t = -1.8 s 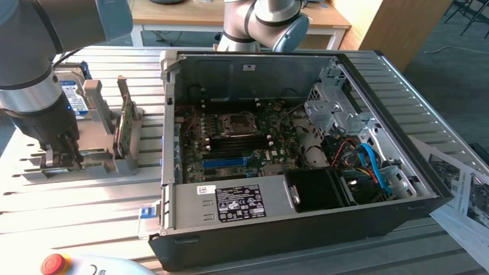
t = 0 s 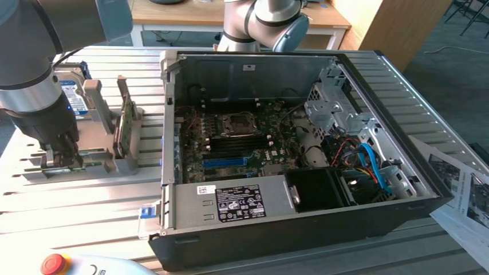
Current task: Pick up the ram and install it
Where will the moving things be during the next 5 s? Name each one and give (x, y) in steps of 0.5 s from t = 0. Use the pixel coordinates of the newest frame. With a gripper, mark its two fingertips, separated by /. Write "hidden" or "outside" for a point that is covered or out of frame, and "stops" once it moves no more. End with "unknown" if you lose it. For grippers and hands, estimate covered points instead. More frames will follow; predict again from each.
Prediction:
green RAM stick: (64, 169) (64, 169) (64, 169) (64, 168) (63, 167) (62, 167) (60, 165) (59, 164) (58, 162) (56, 161) (55, 159)
gripper: (77, 165)/(76, 166) (77, 165)/(76, 166) (77, 165)/(76, 166) (76, 165)/(76, 166) (76, 164)/(76, 165) (75, 163)/(75, 164) (74, 162)/(74, 162) (73, 160)/(73, 161) (72, 159)/(72, 159) stops

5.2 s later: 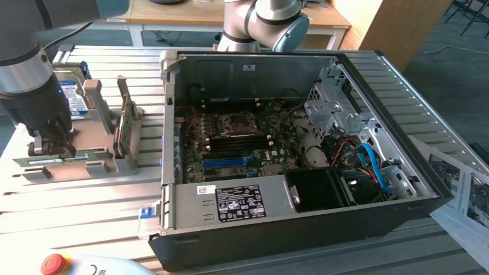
green RAM stick: (54, 159) (52, 157) (50, 155) (48, 153) (48, 153) (47, 152) (43, 147) (39, 142) (35, 137) (31, 132) (27, 126)
gripper: (69, 155)/(69, 156) (67, 153)/(67, 154) (65, 151)/(65, 152) (63, 150)/(63, 150) (63, 150)/(63, 150) (62, 148)/(62, 149) (60, 144)/(59, 145) (56, 140)/(56, 141) (52, 135)/(52, 136) (48, 129)/(48, 130) (44, 123)/(44, 124)

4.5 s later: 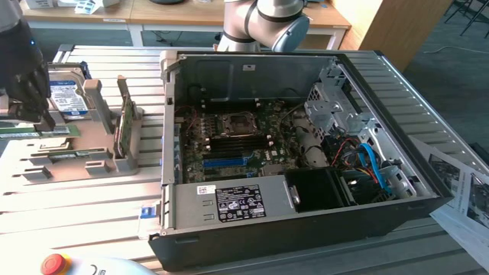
green RAM stick: (31, 132) (27, 126) (22, 121) (17, 115) (13, 111) (9, 107) (9, 107) (10, 107) (10, 106) (9, 104) (7, 102)
gripper: (48, 129)/(48, 130) (44, 123)/(44, 124) (39, 118)/(39, 119) (35, 112)/(35, 113) (30, 106)/(30, 107) (27, 103)/(27, 103) (27, 103)/(27, 103) (28, 102)/(27, 103) (29, 102)/(28, 103) (28, 102)/(28, 102) (26, 98)/(26, 99)

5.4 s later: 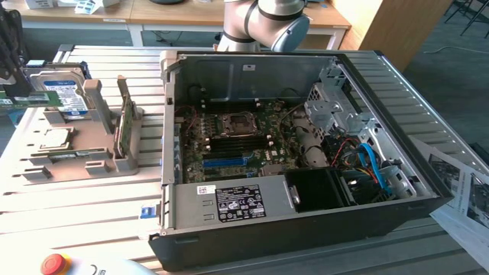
green RAM stick: (5, 100) (5, 100) (8, 100) (14, 100) (25, 101) (30, 102) (32, 103) stops
gripper: (24, 95)/(24, 96) (24, 95)/(24, 96) (27, 95)/(26, 96) (32, 96)/(31, 97) (46, 98)/(45, 99) (49, 98)/(49, 99) (51, 99)/(50, 99) stops

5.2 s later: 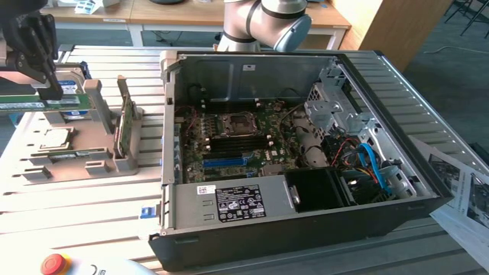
green RAM stick: (34, 103) (35, 103) (35, 103) (36, 103) (36, 103) (37, 104) (41, 104) (48, 105) (55, 105) (65, 106) (76, 107)
gripper: (54, 98)/(54, 99) (55, 98)/(54, 99) (55, 98)/(55, 99) (56, 98)/(56, 99) (56, 98)/(56, 99) (57, 98)/(56, 99) (60, 99)/(60, 100) (66, 100)/(66, 101) (75, 100)/(75, 101) (84, 101)/(84, 102) (95, 102)/(95, 103)

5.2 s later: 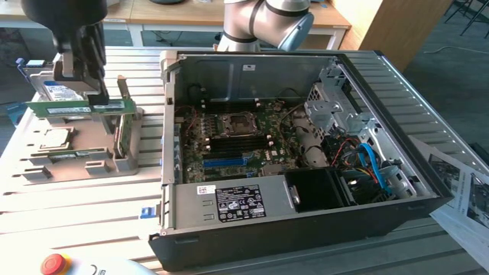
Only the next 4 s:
green RAM stick: (81, 108) (91, 109) (102, 110) (113, 112) (124, 113) (135, 114) (145, 114) (156, 115) (167, 115)
gripper: (99, 103)/(99, 104) (109, 104)/(109, 105) (119, 106)/(119, 107) (130, 107)/(130, 108) (141, 108)/(141, 109) (152, 109)/(152, 110) (162, 110)/(162, 111) (172, 110)/(172, 111) (183, 111)/(183, 112)

